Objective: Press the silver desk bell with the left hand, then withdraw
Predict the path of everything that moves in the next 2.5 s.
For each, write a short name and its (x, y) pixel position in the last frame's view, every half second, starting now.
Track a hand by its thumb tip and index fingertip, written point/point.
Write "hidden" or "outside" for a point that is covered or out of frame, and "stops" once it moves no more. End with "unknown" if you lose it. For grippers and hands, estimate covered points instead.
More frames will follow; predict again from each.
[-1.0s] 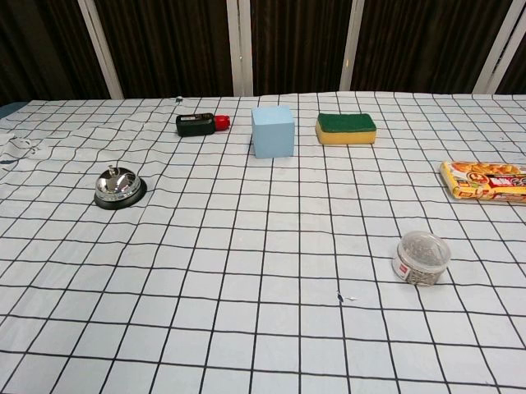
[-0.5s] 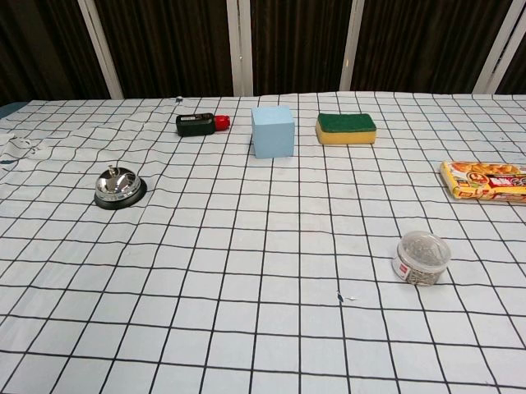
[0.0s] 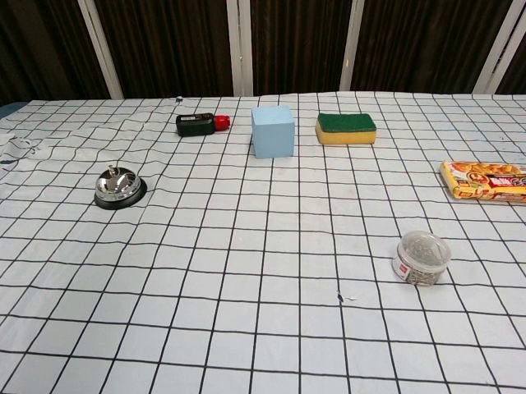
silver and black robot hand: outside (34, 158)/(68, 120) (95, 173)/(125, 146) (114, 178)/(148, 153) (116, 172)/(148, 142) outside

